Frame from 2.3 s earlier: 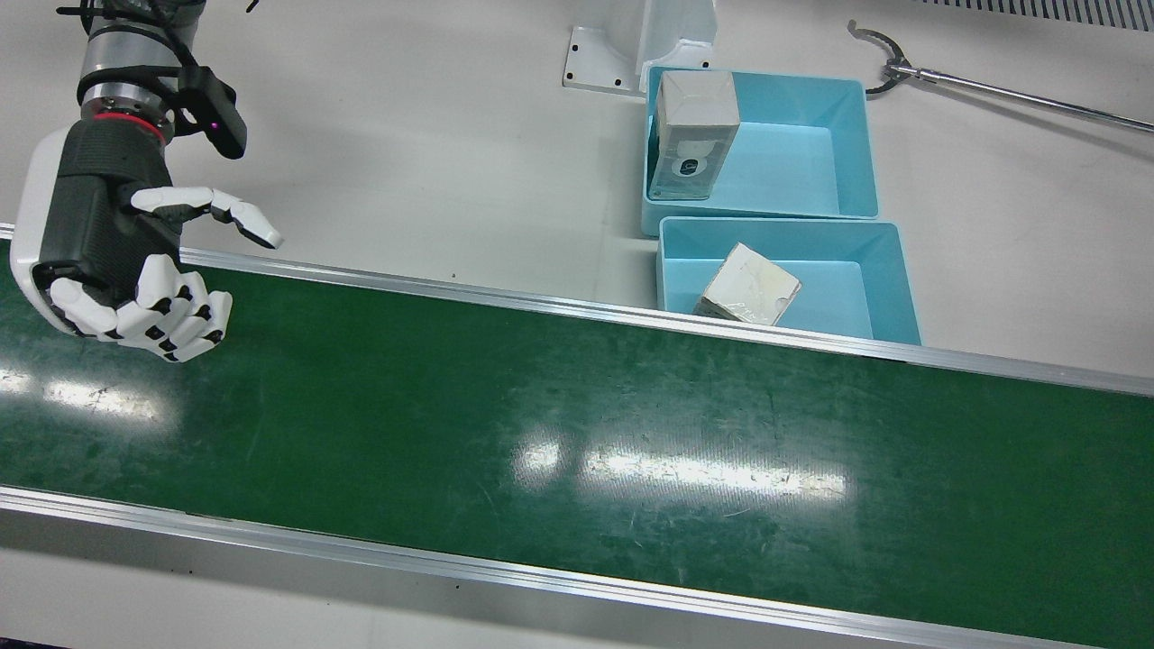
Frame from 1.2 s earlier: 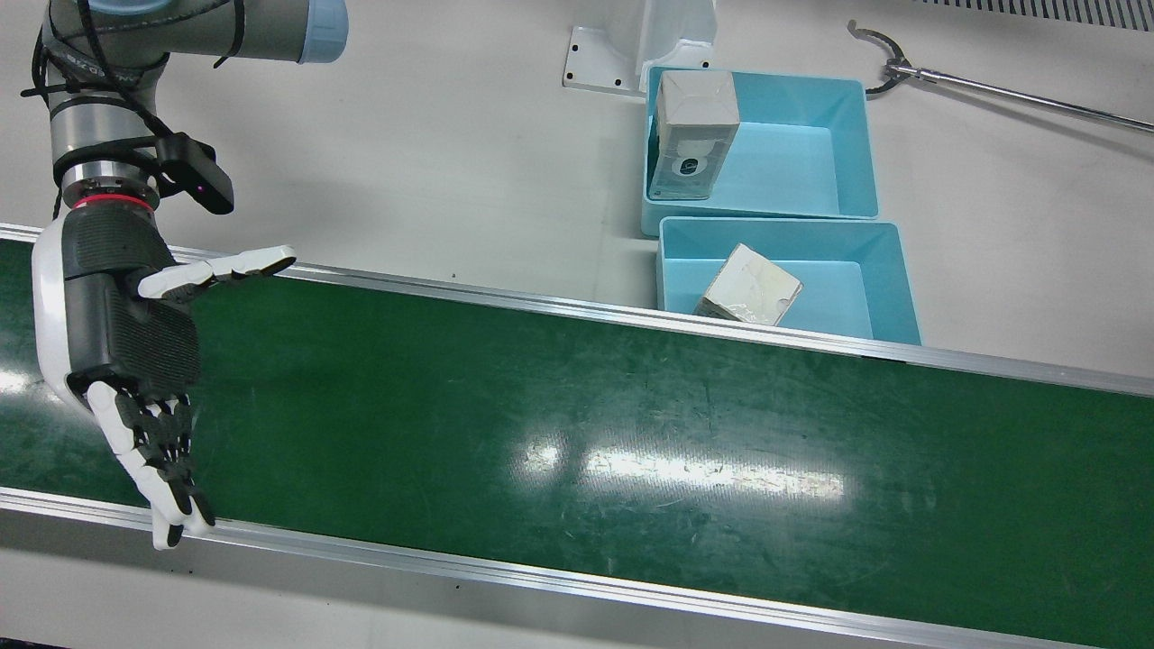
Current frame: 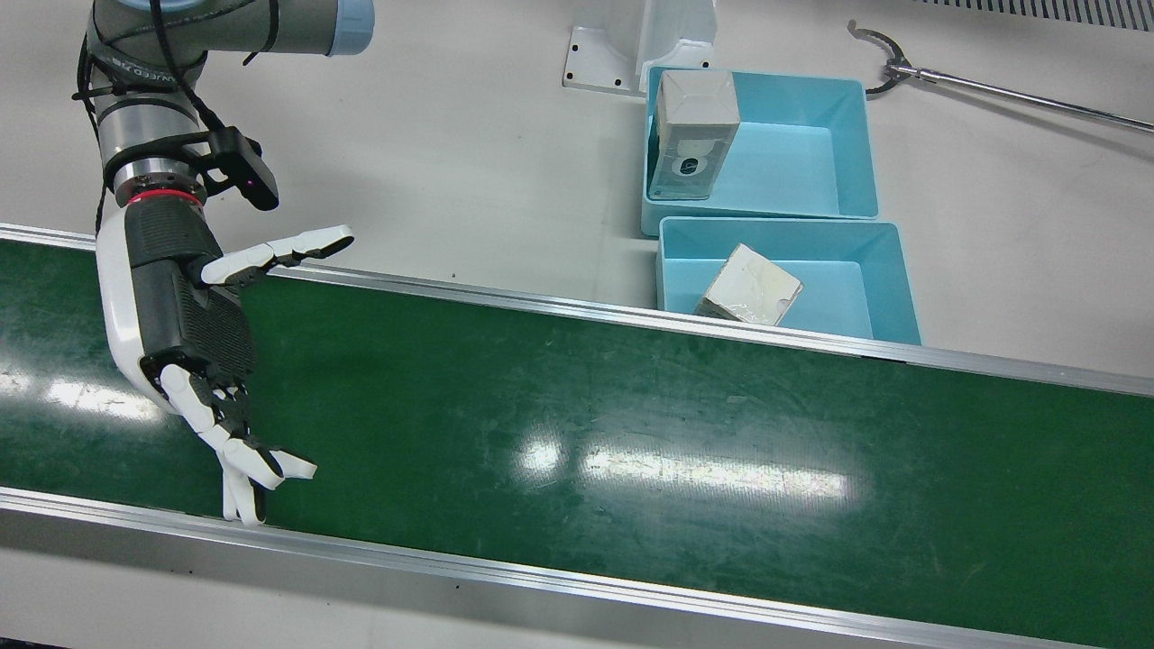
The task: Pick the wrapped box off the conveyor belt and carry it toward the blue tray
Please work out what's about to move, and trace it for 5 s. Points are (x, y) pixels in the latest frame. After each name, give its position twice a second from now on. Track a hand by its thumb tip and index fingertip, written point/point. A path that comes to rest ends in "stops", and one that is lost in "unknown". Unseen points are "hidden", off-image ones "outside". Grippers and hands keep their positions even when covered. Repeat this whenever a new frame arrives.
large plastic-wrapped white box: hidden hidden hidden hidden hidden (1152, 499) (1131, 492) (1102, 482) (1073, 473) (1037, 468) (1001, 462)
white and black five-fingered robot hand: (350, 234)/(276, 483) (359, 229)/(289, 477) (369, 224)/(303, 471) (384, 225)/(319, 468) (402, 231)/(337, 468) (420, 237)/(355, 467) (418, 236)/(339, 468) (412, 233)/(314, 469) (406, 232)/(293, 471) (408, 239)/(298, 475) (410, 246)/(303, 479)

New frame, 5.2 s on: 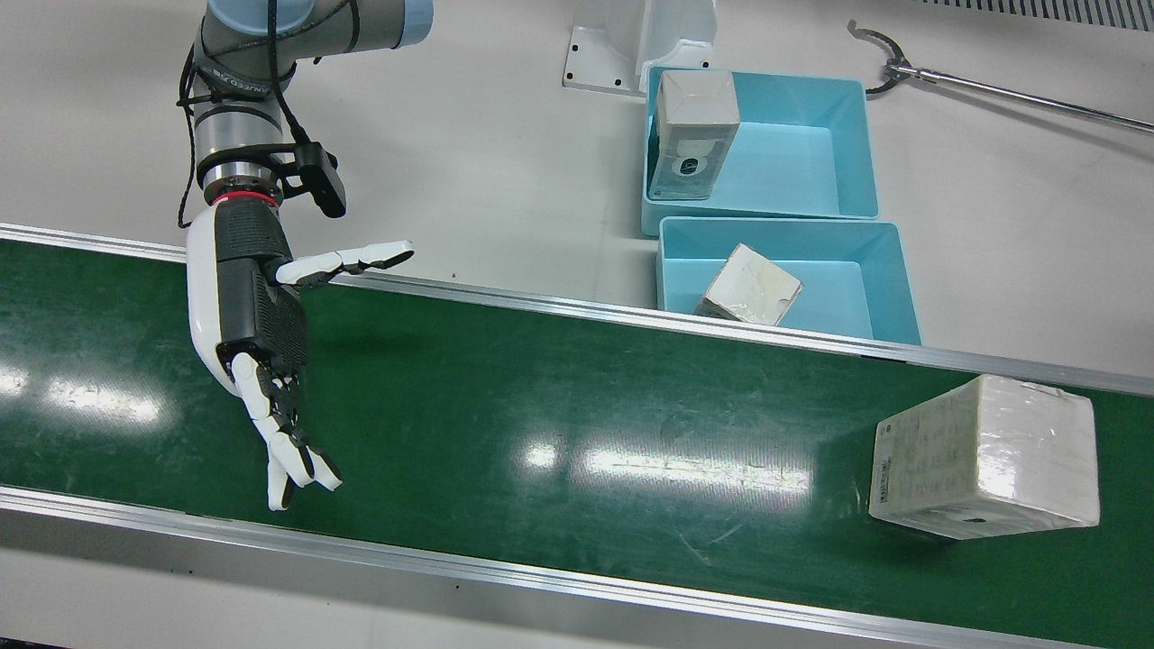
large plastic-wrapped white box: (984, 460) (941, 453) (898, 447) (853, 440) (802, 432) (753, 425) (704, 418) (656, 411) (599, 403) (539, 395) (512, 378)
white and black five-fingered robot hand: (411, 249)/(305, 481) (414, 248)/(309, 481) (416, 248)/(314, 480) (420, 247)/(319, 479) (426, 247)/(331, 477) (428, 248)/(335, 476) (427, 250)/(334, 477) (426, 252)/(334, 478) (438, 262)/(348, 479) (456, 275)/(368, 481) (465, 282)/(398, 468)

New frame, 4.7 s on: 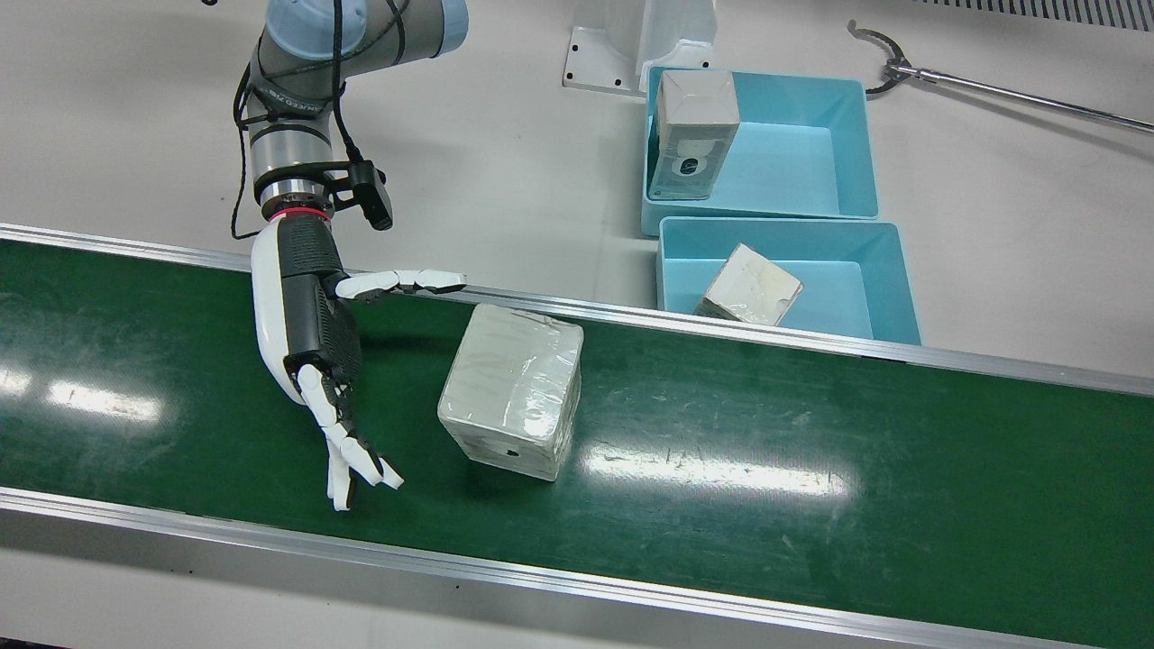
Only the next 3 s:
large plastic-wrapped white box: (512, 391) (511, 366) (511, 342) (555, 305) (671, 248) (786, 192) (853, 181)
white and black five-fingered robot hand: (463, 281)/(377, 481) (467, 282)/(417, 457) (470, 283)/(457, 433) (515, 265)/(532, 395) (627, 218)/(664, 336) (738, 170)/(796, 276) (814, 148)/(863, 258)

